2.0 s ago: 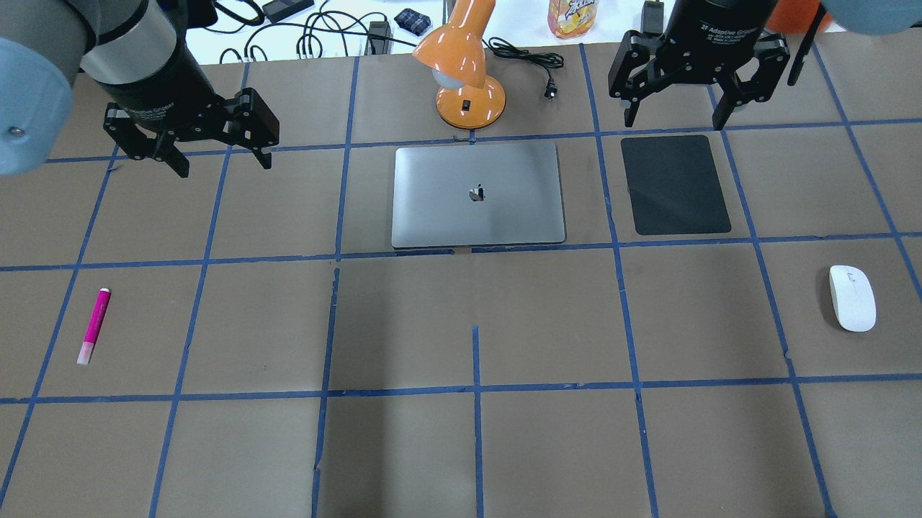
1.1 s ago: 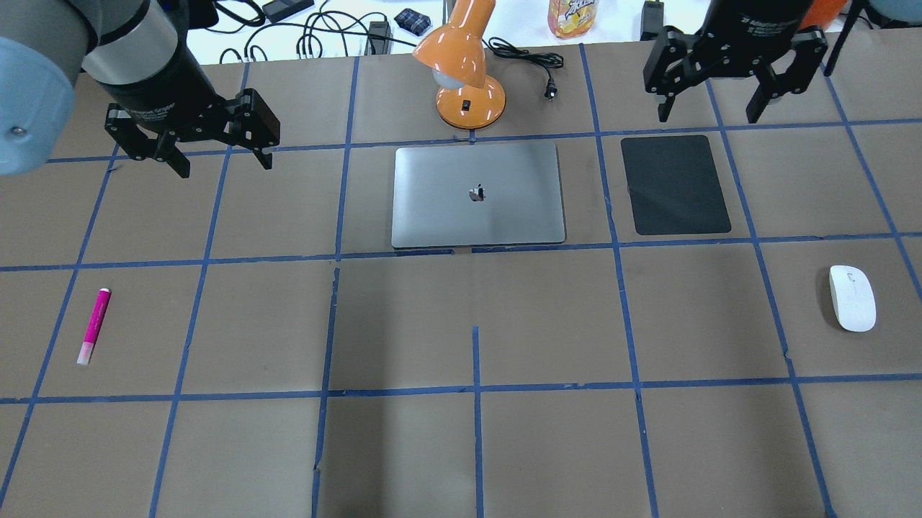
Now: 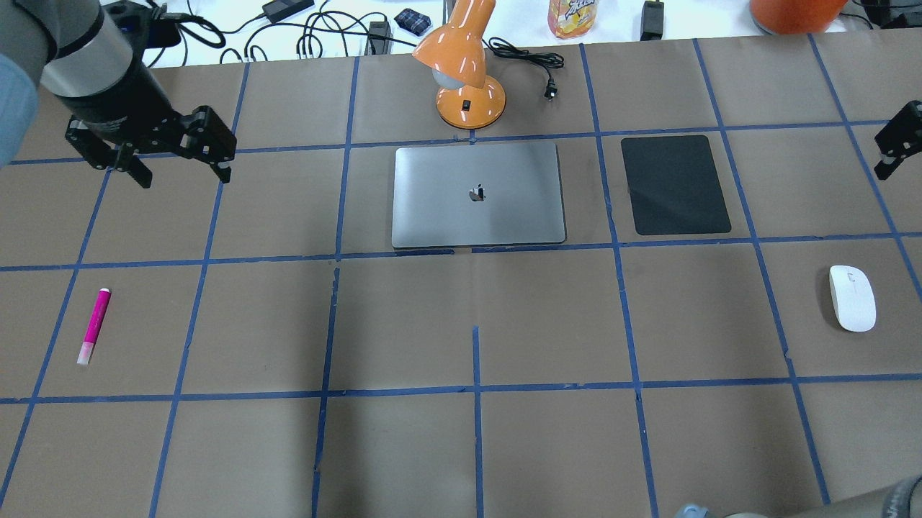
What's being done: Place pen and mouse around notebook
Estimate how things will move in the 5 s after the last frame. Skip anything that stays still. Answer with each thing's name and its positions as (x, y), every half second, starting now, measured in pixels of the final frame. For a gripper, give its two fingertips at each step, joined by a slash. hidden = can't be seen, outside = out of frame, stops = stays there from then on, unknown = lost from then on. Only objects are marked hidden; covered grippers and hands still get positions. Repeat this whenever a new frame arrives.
pink pen: (94, 327) (94, 327) (94, 327) (94, 327) (94, 327) (94, 327) (95, 327) (94, 327) (91, 326) (105, 316) (190, 314)
white computer mouse: (851, 298) (851, 298) (851, 298) (851, 298) (855, 299) (802, 256) (745, 210) (697, 173) (689, 175) (683, 178) (681, 178)
robot's left gripper: (142, 192)/(213, 187) (109, 217)/(178, 210) (61, 253)/(126, 243) (50, 298)/(106, 294) (44, 317)/(96, 315) (63, 324)/(111, 322) (77, 330)/(114, 328) (92, 333)/(104, 333) (86, 333)/(96, 332) (106, 321)/(117, 318) (188, 312)/(199, 307)
robot's right gripper: (876, 188)/outside (835, 259)/(893, 261) (821, 290)/(877, 293) (828, 296)/(883, 301) (833, 298)/(869, 300) (815, 256)/(852, 255) (722, 193)/(756, 187) (675, 175)/(707, 170) (670, 177)/(702, 174) (664, 180)/(695, 178) (659, 178)/(700, 175)

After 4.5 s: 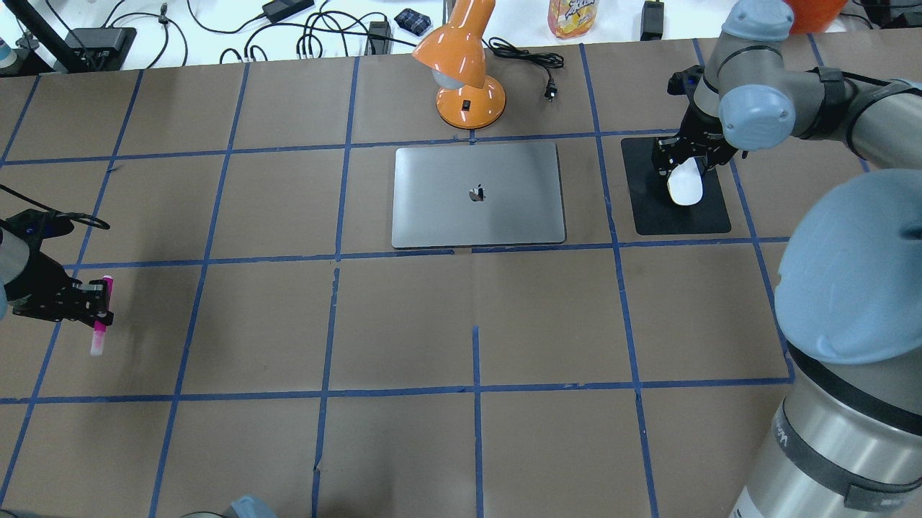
pink pen: (102, 317) (188, 314) (273, 311) (391, 302) (440, 285) (466, 286) (471, 298) (475, 309) stops
robot's left gripper: (105, 321)/(115, 319) (185, 312)/(196, 307) (292, 317)/(301, 309) (391, 309)/(395, 299) (449, 294)/(451, 284) (475, 289)/(476, 279) (477, 304)/(477, 295) (481, 319)/(481, 310) (479, 331)/(480, 305) (454, 316)/(466, 268) (354, 270)/(395, 229)
robot's right gripper: (664, 180)/(695, 178) (659, 178)/(700, 175) (674, 161)/(726, 157) (685, 146)/(750, 145) (665, 159)/(742, 156) (645, 175)/(724, 169) (641, 180)/(720, 172) (639, 180)/(718, 172) (637, 176)/(715, 169) (637, 152)/(715, 146) (636, 150)/(714, 144)

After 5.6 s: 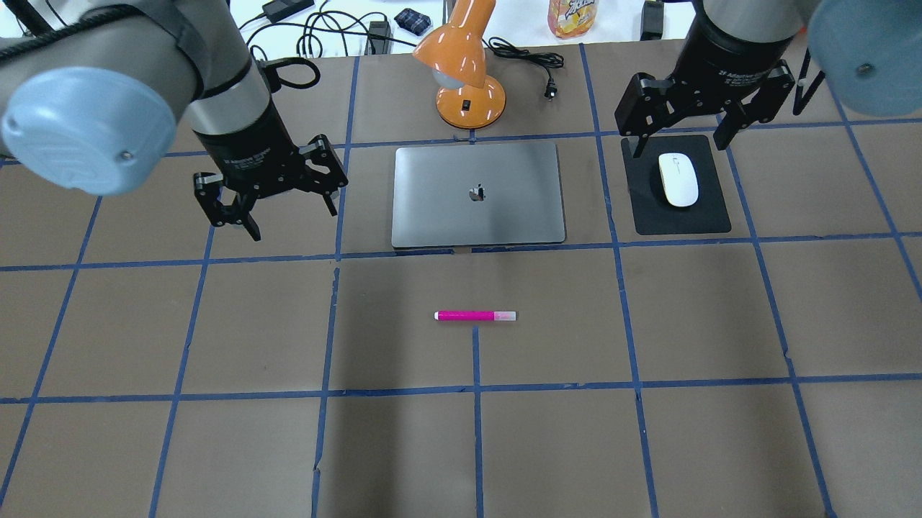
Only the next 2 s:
robot's left gripper: (249, 224)/(321, 206) (210, 189)/(284, 193) (201, 171)/(278, 169) (194, 189)/(271, 180) (203, 193)/(279, 187)

